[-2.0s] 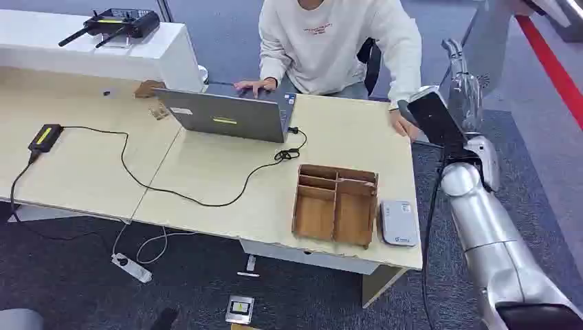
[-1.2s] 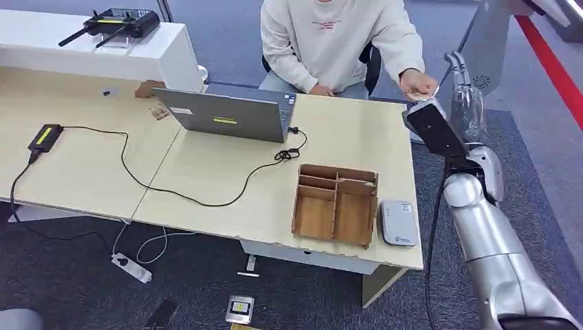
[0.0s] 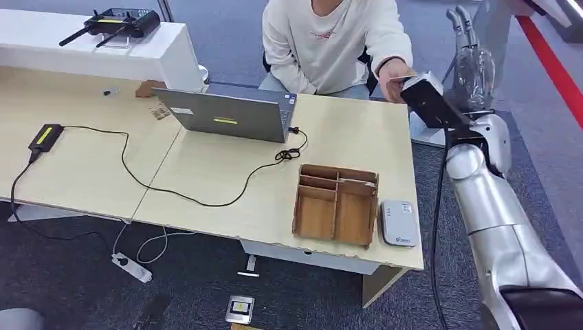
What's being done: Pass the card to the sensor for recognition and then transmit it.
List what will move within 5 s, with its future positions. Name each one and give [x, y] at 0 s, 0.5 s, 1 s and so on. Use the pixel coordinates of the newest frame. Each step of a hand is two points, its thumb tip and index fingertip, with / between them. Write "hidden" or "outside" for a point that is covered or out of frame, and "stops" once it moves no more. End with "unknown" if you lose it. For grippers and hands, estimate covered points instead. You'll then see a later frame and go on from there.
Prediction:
tan printed card: [403, 77] [399, 72] [397, 76] [408, 70] [412, 73] [410, 72] [415, 80] [420, 88] [423, 93] [415, 85] [407, 77]
silver robot hand: [405, 86]/[448, 12] [399, 81]/[435, 10] [397, 82]/[431, 16] [405, 78]/[417, 63] [411, 78]/[421, 64] [428, 75]/[422, 65] [423, 90]/[431, 63] [417, 105]/[440, 61] [412, 114]/[444, 59] [407, 100]/[427, 57] [403, 86]/[411, 56]
human hand on the right: [399, 77]/[410, 86] [401, 68]/[417, 77] [398, 71]/[415, 78] [404, 67]/[416, 76] [411, 67]/[418, 77] [410, 66]/[420, 77] [415, 74]/[427, 84] [421, 82]/[434, 90] [424, 87]/[438, 94] [415, 80]/[431, 89] [406, 73]/[424, 84]

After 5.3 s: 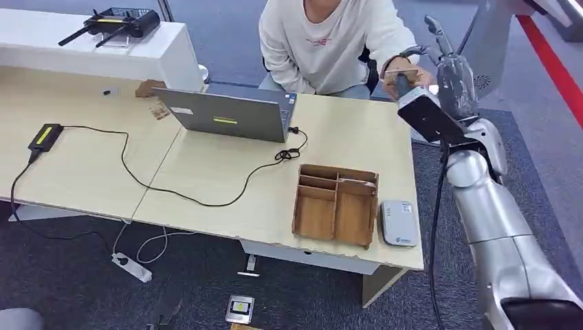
tan printed card: [402, 72] [402, 72] [394, 75] [394, 76] [391, 121] [386, 158] [374, 159] [374, 161] [379, 161] [404, 152] [409, 160]
silver robot hand: [400, 77]/[401, 55] [406, 80]/[402, 70] [399, 81]/[394, 72] [399, 82]/[394, 73] [394, 127]/[390, 119] [388, 163]/[385, 156] [378, 164]/[373, 158] [378, 167]/[374, 160] [382, 167]/[378, 160] [406, 157]/[403, 150] [409, 164]/[406, 157]
human hand on the right: [401, 69]/[420, 81] [386, 69]/[417, 48] [361, 64]/[380, 88] [327, 67]/[324, 75] stops

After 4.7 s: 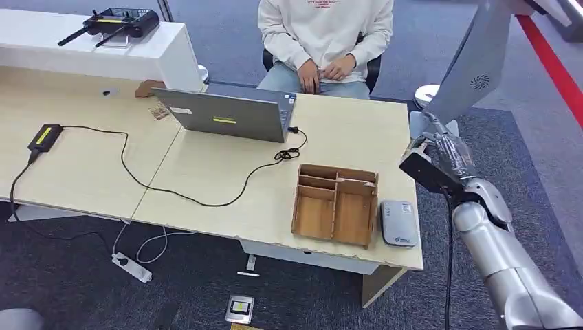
tan printed card: [414, 149] [405, 167] hidden hidden hidden [428, 173] [438, 188] [439, 191] [438, 190] [416, 203] [408, 214]
silver robot hand: [415, 153]/[413, 146] [404, 171]/[401, 164] [394, 187]/[392, 180] [391, 192]/[388, 186] [392, 193]/[390, 187] [418, 179]/[416, 173] [434, 191]/[433, 184] [435, 193]/[434, 187] [433, 193]/[432, 185] [411, 205]/[410, 199] [405, 216]/[404, 210]

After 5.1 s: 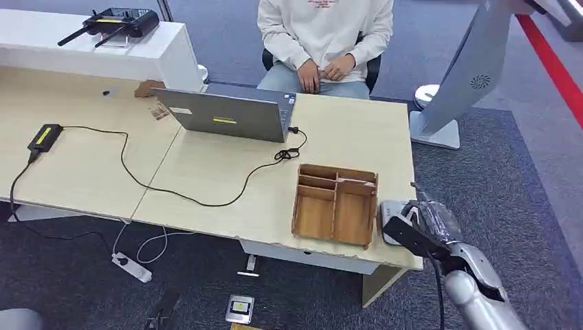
tan printed card: [408, 216] [414, 221] [418, 226] [420, 222] [411, 201] [400, 172] [412, 88] [411, 44] [378, 69] [369, 79] [358, 84]
silver robot hand: [404, 218]/[404, 211] [410, 224]/[408, 218] [415, 228]/[413, 223] [416, 225]/[414, 219] [411, 203]/[408, 197] [404, 174]/[400, 168] [420, 93]/[414, 83] [420, 51]/[414, 39] [386, 72]/[382, 62] [376, 82]/[374, 69] [371, 88]/[381, 51]
human hand on the right: [326, 67]/[322, 74] [326, 67]/[322, 74] [326, 67]/[322, 74] [326, 67]/[322, 74] [344, 76]/[342, 84] [372, 93]/[376, 101] [377, 62]/[390, 80] [372, 37]/[395, 52] [364, 67]/[377, 71] [363, 77]/[373, 79] [356, 77]/[361, 82]

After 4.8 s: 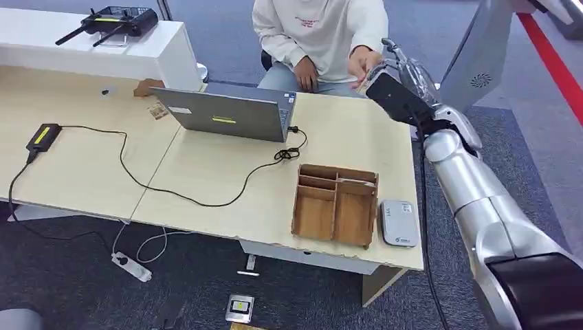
tan printed card: [367, 82] [343, 86] [346, 102] [348, 111] stops
silver robot hand: [373, 86]/[374, 68] [368, 92]/[392, 25] [404, 101]/[438, 32] [423, 109]/[461, 40] [409, 125]/[440, 59] [387, 153]/[405, 93] [364, 181]/[371, 128] [347, 183]/[354, 131] [335, 184]/[343, 133] [337, 185]/[347, 134] [343, 189]/[356, 141]
human hand on the right: [362, 77]/[372, 80] [347, 77]/[344, 84] [336, 70]/[333, 76] [328, 73]/[326, 80] [326, 85]/[323, 94] stops

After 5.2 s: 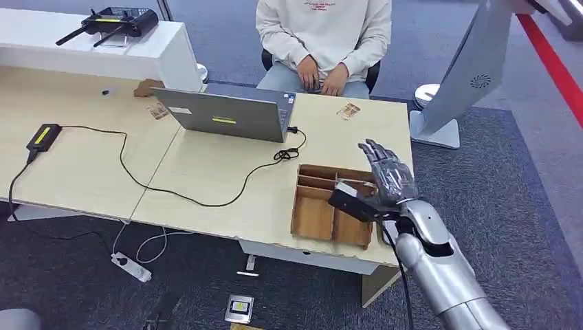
silver robot hand: [345, 191]/[359, 145] [352, 193]/[367, 146] [347, 190]/[361, 142] [348, 186]/[359, 144] [358, 178]/[363, 152] [368, 171]/[366, 161] [391, 135]/[386, 131] [418, 100]/[411, 96] [422, 85]/[415, 80] [414, 74]/[410, 67] [406, 63]/[404, 55]
human hand on the right: [323, 86]/[322, 94] [323, 86]/[322, 94] [323, 86]/[322, 94] [323, 86]/[322, 94] [323, 86]/[322, 94] [323, 86]/[322, 94] [323, 85]/[320, 93] [355, 65]/[360, 78] [379, 55]/[388, 69] [381, 61]/[391, 69] [383, 67]/[394, 70]

